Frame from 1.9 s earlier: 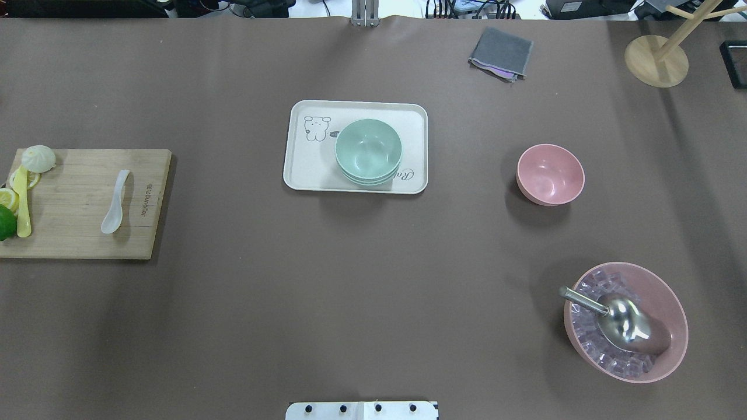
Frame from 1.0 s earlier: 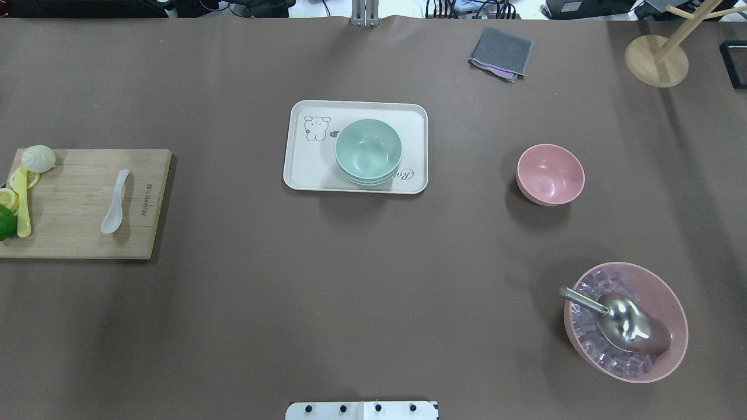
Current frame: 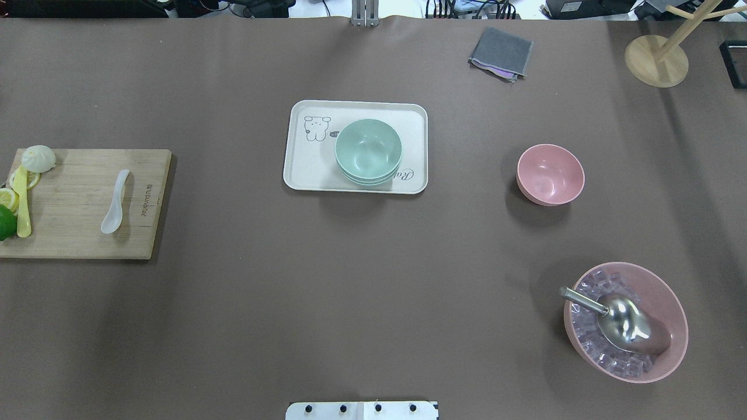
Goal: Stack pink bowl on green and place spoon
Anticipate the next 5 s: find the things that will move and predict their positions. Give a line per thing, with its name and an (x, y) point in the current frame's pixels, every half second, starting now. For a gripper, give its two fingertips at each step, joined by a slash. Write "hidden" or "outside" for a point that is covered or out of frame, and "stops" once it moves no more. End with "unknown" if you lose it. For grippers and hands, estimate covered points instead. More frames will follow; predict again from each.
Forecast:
robot's left gripper: outside outside outside outside outside outside/(20, 82) outside/(25, 77) outside/(25, 77) outside/(26, 76) outside/(28, 74) outside/(31, 73)
robot's right gripper: outside outside outside outside outside (718, 111)/outside (620, 123)/(662, 124) (580, 154)/(620, 154) (563, 173)/(600, 171) (568, 179)/(582, 178) (580, 168)/(582, 168)

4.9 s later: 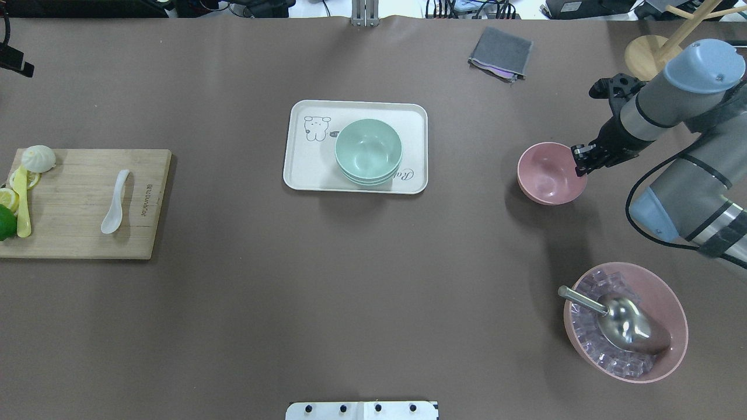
small pink bowl: (551, 174) (550, 144) (550, 115) (549, 93) (549, 91) (549, 91) (539, 87) (521, 79) (499, 73) (417, 110) (379, 124)
white soup spoon: (114, 204) (114, 204) (114, 204) (114, 204) (114, 204) (114, 205) (123, 192) (141, 167) (159, 141) (184, 124) (193, 120)
robot's left gripper: outside/(30, 72) (16, 94)/(62, 98) (63, 148)/(105, 149) (89, 174)/(129, 176) (106, 184)/(133, 187) (112, 187)/(133, 190) (116, 191)/(123, 192) (121, 178)/(128, 179) (162, 125)/(169, 123) (188, 105)/(195, 102) (190, 106)/(197, 103)
robot's right gripper: (578, 172)/(581, 172) (588, 133)/(590, 134) (579, 107)/(581, 108) (577, 101)/(579, 101) (577, 100)/(579, 101) (576, 100)/(579, 100) (577, 100)/(579, 100) (577, 95)/(579, 96) (527, 86)/(529, 87) (440, 124)/(442, 125) (410, 134)/(412, 135)

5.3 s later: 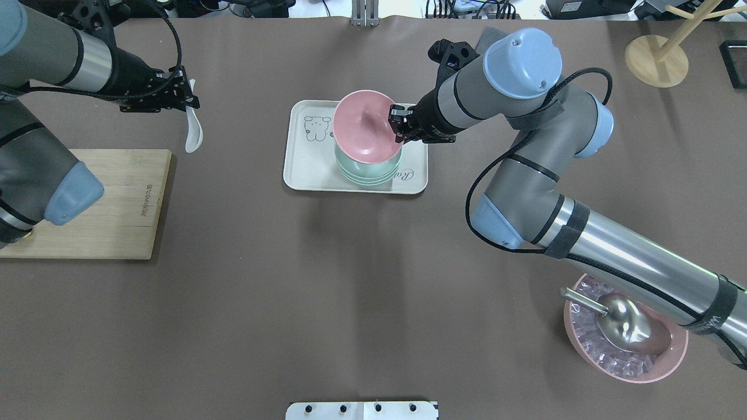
small pink bowl: (368, 127) (367, 129) (368, 136) (368, 146) stops
white soup spoon: (193, 120) (191, 120) (191, 120) (204, 116) (238, 112) (316, 128) (346, 136) (358, 139) stops
robot's left gripper: (190, 106)/(197, 103) (189, 106)/(196, 103) (189, 106)/(196, 103) (191, 105)/(197, 102) (232, 98)/(239, 94) (308, 113)/(315, 109) (336, 120)/(342, 116) (354, 120)/(361, 117) (351, 122)/(377, 110) (284, 114)/(326, 106) (168, 87)/(215, 89)
robot's right gripper: (400, 137)/(402, 138) (398, 139)/(400, 139) (399, 144)/(402, 145) (385, 139)/(415, 148) (401, 113)/(441, 126) (454, 89)/(494, 96) (493, 84)/(532, 87) (497, 82)/(536, 85) (501, 80)/(541, 83) (550, 71)/(589, 71) (631, 80)/(669, 72)

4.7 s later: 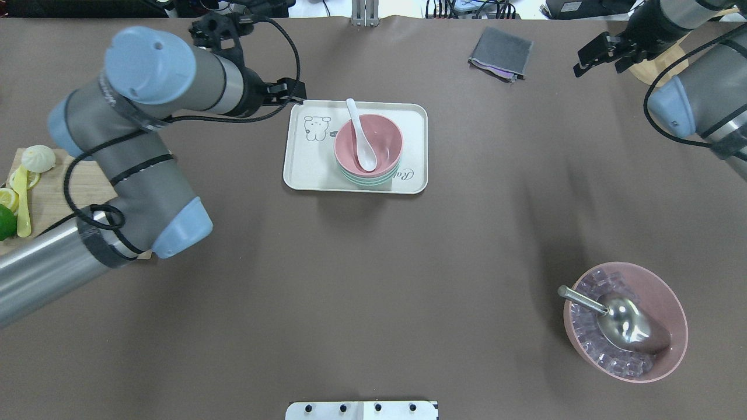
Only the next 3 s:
robot's left gripper: (252, 106)/(295, 99) (134, 81)/(181, 88) (60, 90)/(108, 100) outside outside outside outside
robot's right gripper: (578, 74)/(616, 70) (649, 83)/(689, 75) (728, 89)/outside outside outside outside outside

